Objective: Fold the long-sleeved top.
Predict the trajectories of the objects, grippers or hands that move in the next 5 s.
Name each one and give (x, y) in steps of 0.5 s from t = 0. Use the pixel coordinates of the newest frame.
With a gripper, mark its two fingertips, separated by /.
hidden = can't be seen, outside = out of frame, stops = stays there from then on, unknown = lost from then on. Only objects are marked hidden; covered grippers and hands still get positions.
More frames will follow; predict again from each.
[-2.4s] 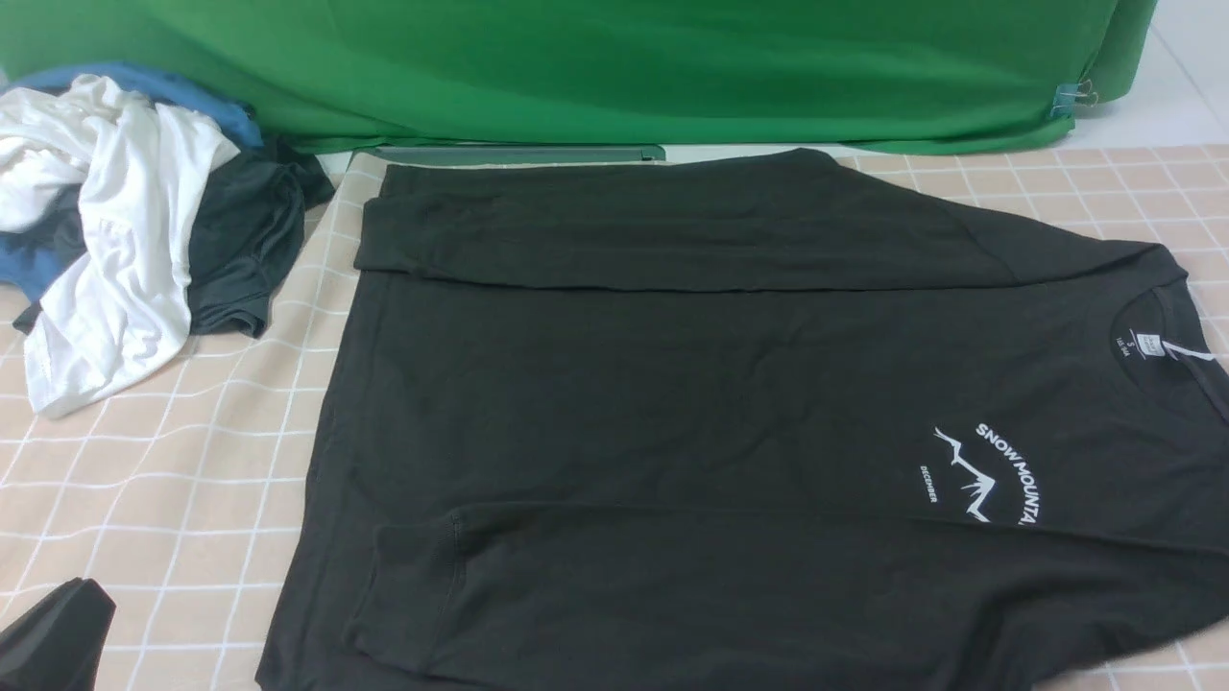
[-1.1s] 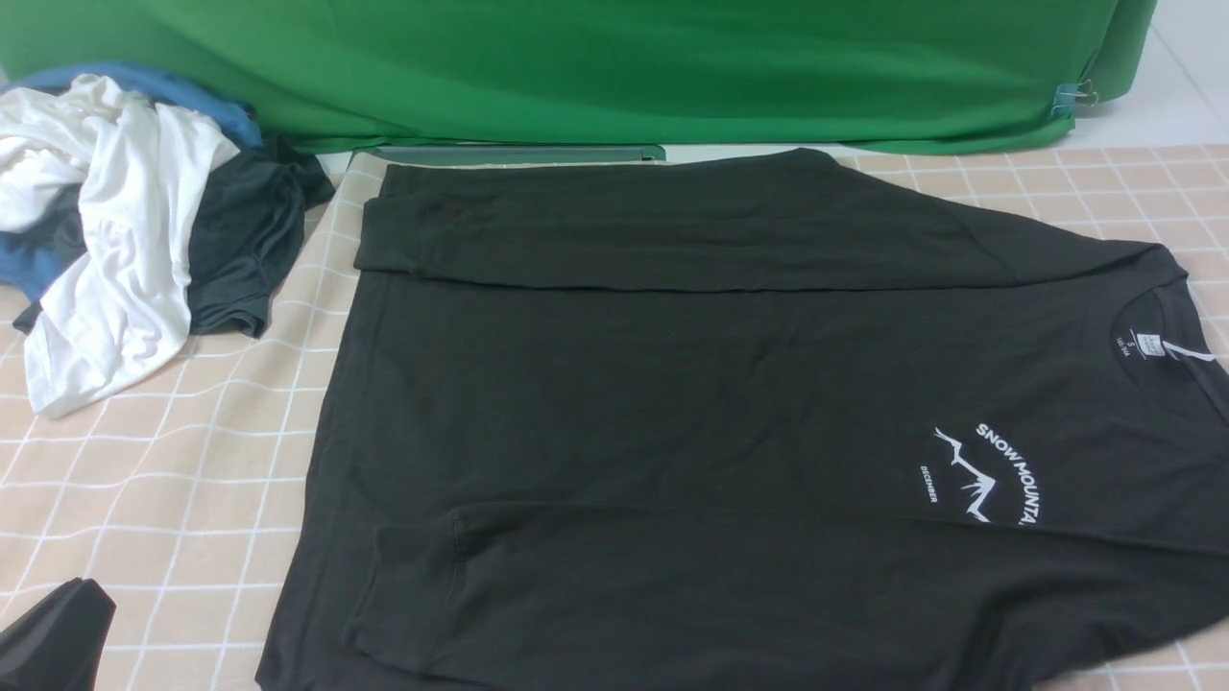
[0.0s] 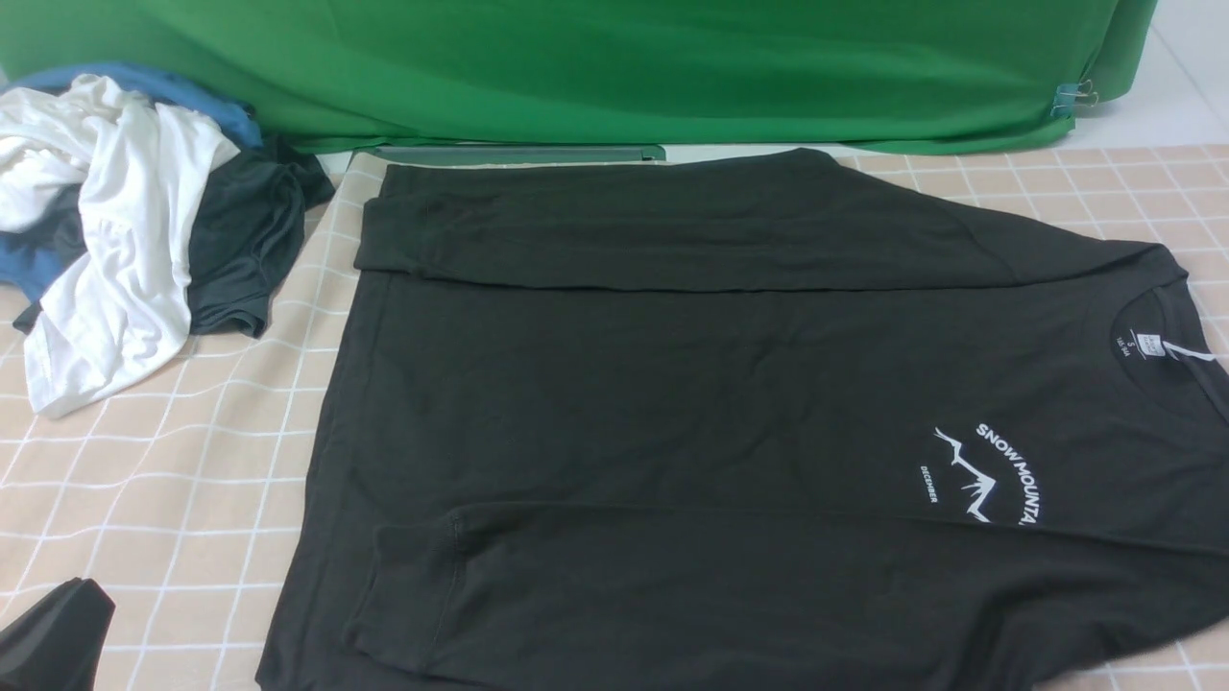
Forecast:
robot's left gripper: (79, 604)/(82, 603) (88, 603)/(91, 602) (156, 582)/(156, 580) (70, 533)/(69, 531) (198, 365)/(201, 363) (405, 530)/(413, 527) (376, 527)/(450, 530) (365, 543)/(445, 557) (411, 550)/(431, 552) (414, 475)/(419, 475) (417, 303)/(422, 304)
robot's right gripper: outside outside outside outside outside (1193, 442)/(1203, 437) (1036, 490)/(1048, 480) (1032, 488)/(1049, 474) (1028, 481)/(1047, 465) (1027, 479)/(1046, 463) (1022, 469)/(1045, 452)

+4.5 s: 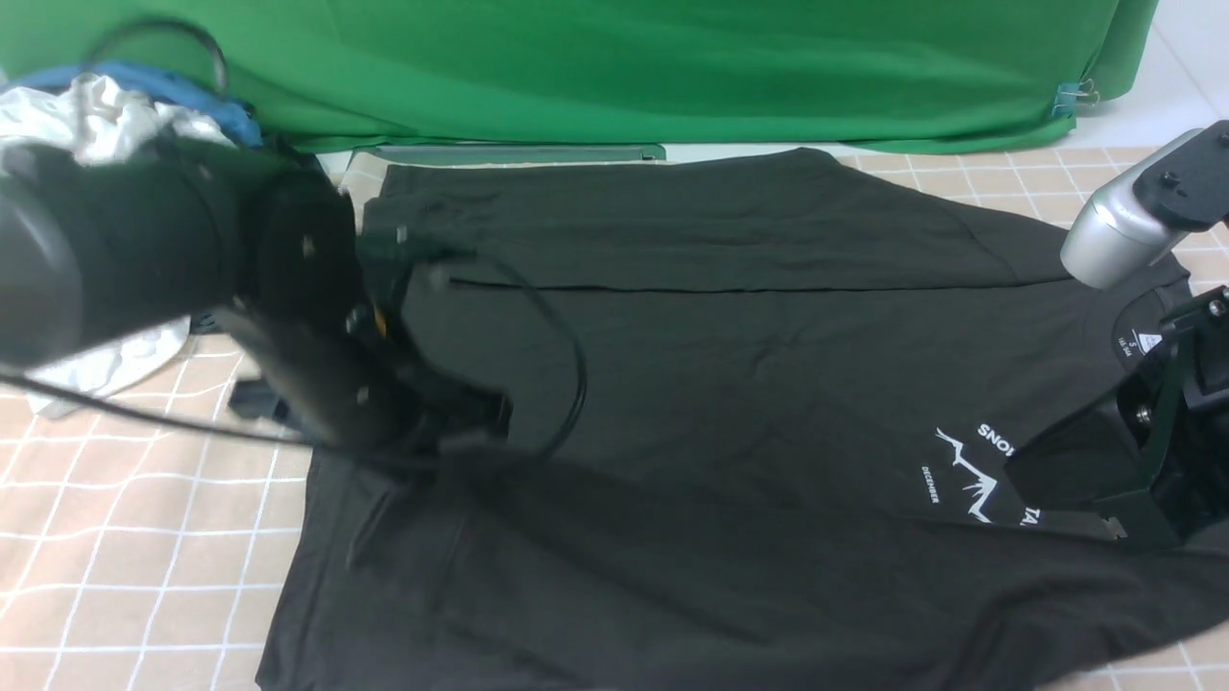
black long-sleeved top: (734, 430) (724, 420) (716, 412) stops
robot's left gripper: (414, 475)/(419, 475) (417, 303)/(422, 304) (403, 290)/(407, 290) (403, 322)/(407, 322) (378, 339)/(384, 339) (335, 188)/(401, 180) (329, 254)/(389, 237) (371, 258)/(398, 248) (362, 212)/(364, 211) (317, 266)/(352, 245) (357, 263)/(398, 240)
robot's right gripper: (1027, 479)/(1046, 463) (1022, 469)/(1045, 452) (1010, 439)/(1037, 420) (1007, 436)/(1038, 415) (1007, 436)/(1038, 415) (1007, 436)/(1038, 414) (1001, 415)/(1033, 394) (1000, 411)/(1032, 391) (1000, 411)/(1032, 390) (993, 379)/(1026, 359) (989, 355)/(1022, 336)

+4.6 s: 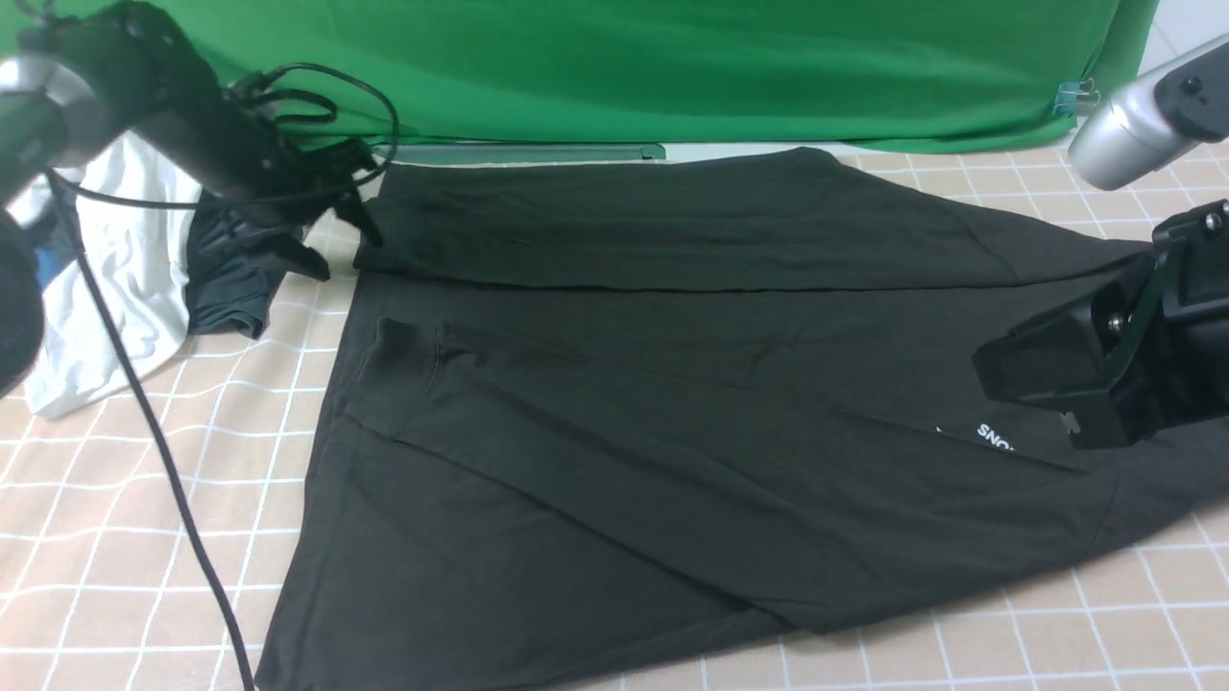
robot's left gripper: (327, 264)/(372, 239) (361, 263)/(390, 247) (365, 216)/(369, 214) (348, 245)/(365, 239) (340, 251)/(379, 235) (364, 238)/(366, 238) (357, 216)/(359, 215) (377, 180)/(379, 179) (434, 163)/(436, 162) (323, 183)/(325, 182) (369, 232)/(392, 222)
robot's right gripper: (992, 371)/(1025, 351) (989, 355)/(1022, 336) (989, 354)/(1023, 336) (989, 354)/(1023, 336) (988, 352)/(1023, 335) (988, 352)/(1023, 335) (988, 352)/(1023, 335) (992, 352)/(1027, 334) (1026, 374)/(1032, 371) stops

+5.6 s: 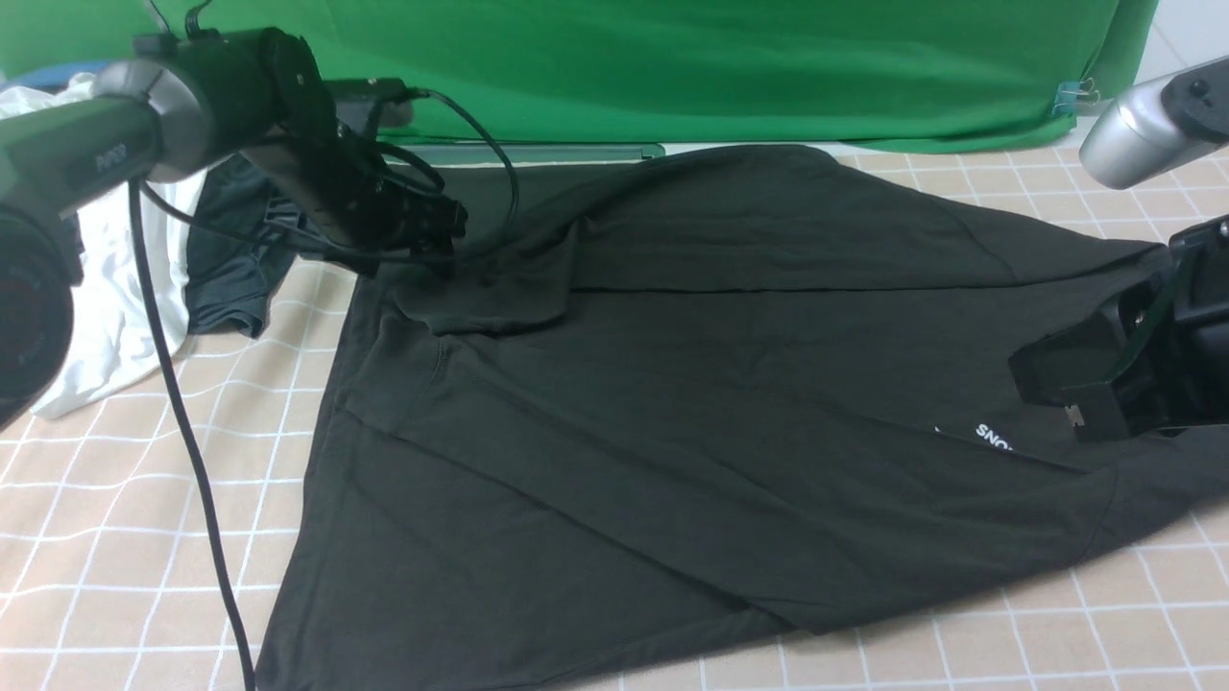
robot's left gripper: (381, 265)/(444, 270) (391, 273)/(446, 295) (408, 277)/(451, 296) (423, 293)/(436, 298) (428, 224)/(432, 224) (436, 99)/(442, 95) (372, 311)/(378, 309) (463, 205)/(468, 201) (421, 207)/(426, 202) (347, 406)/(353, 404) (284, 407)/(323, 396)
robot's right gripper: (1029, 374)/(1037, 370) (1026, 372)/(1038, 368) (1023, 367)/(1037, 362) (1020, 367)/(1038, 360) (1019, 367)/(1039, 360) (1017, 367)/(1040, 359) (1015, 367)/(1041, 357) (1012, 358)/(1041, 348) (1011, 340)/(1042, 330) stops

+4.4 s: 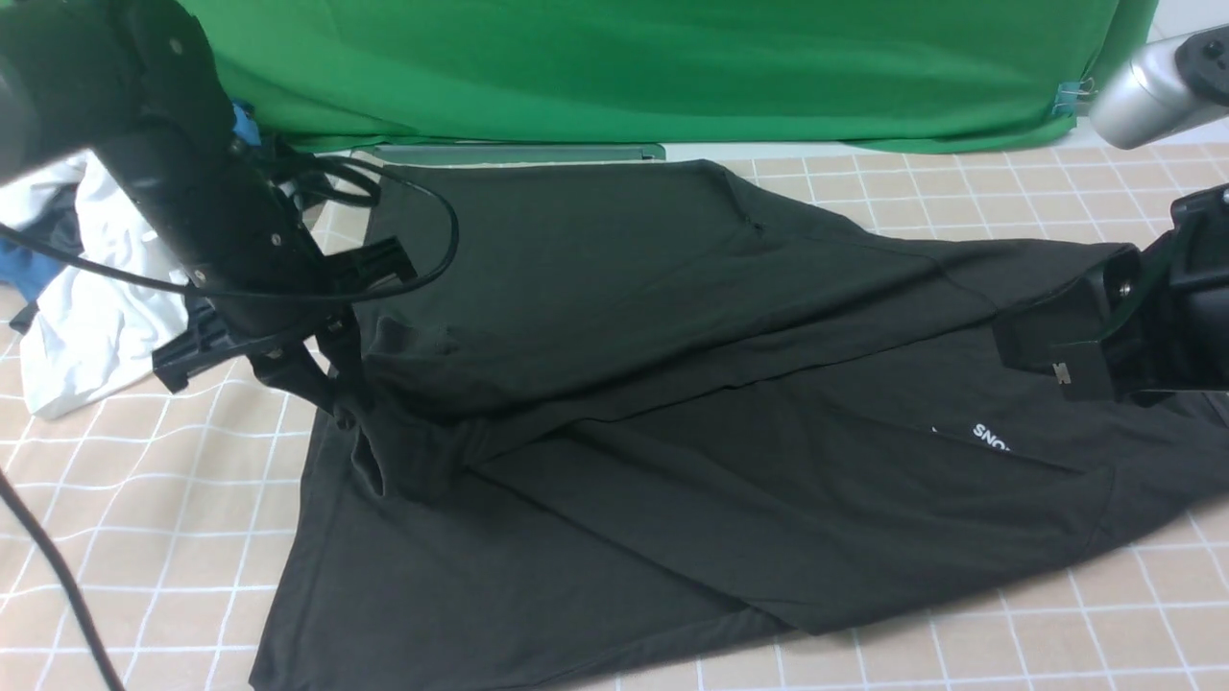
robot's left gripper: (351, 406)/(357, 403) (293, 405)/(315, 399) (186, 242)/(295, 219) (444, 319)/(450, 318) (507, 282)/(556, 280) (554, 315)/(602, 315) (576, 313)/(615, 319) (586, 315)/(621, 321) (613, 317)/(616, 318) (595, 275)/(597, 276) (570, 234)/(613, 243)
robot's right gripper: (1009, 337)/(1042, 326) (1008, 337)/(1043, 326) (1015, 369)/(1050, 356) (1004, 391)/(1035, 380) (1011, 427)/(1043, 417) (1010, 425)/(1043, 415) (1007, 416)/(1040, 406) (1002, 403)/(1038, 393) stops

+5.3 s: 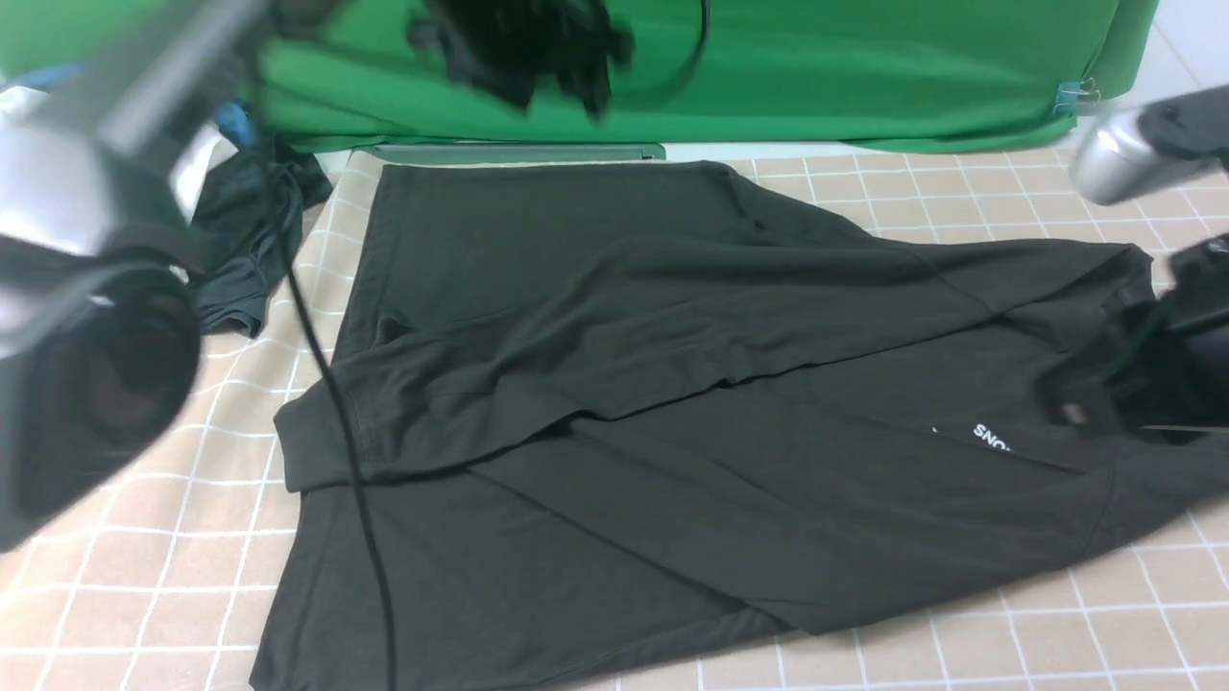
robot's left gripper: (535, 96)/(598, 104) (385, 148)/(388, 147) outside/(282, 686) outside/(320, 660) (265, 674)/(359, 641) (305, 631)/(371, 604) outside/(355, 665) (300, 687)/(322, 680) outside stops
robot's right gripper: (1044, 397)/(1059, 393) (1223, 437)/(1227, 437) (1207, 407)/(1212, 406) (1204, 400)/(1209, 400) (1202, 398)/(1208, 397) (1200, 397)/(1207, 396) (1200, 397)/(1207, 396) (1200, 397)/(1206, 396) (1225, 472)/outside outside outside

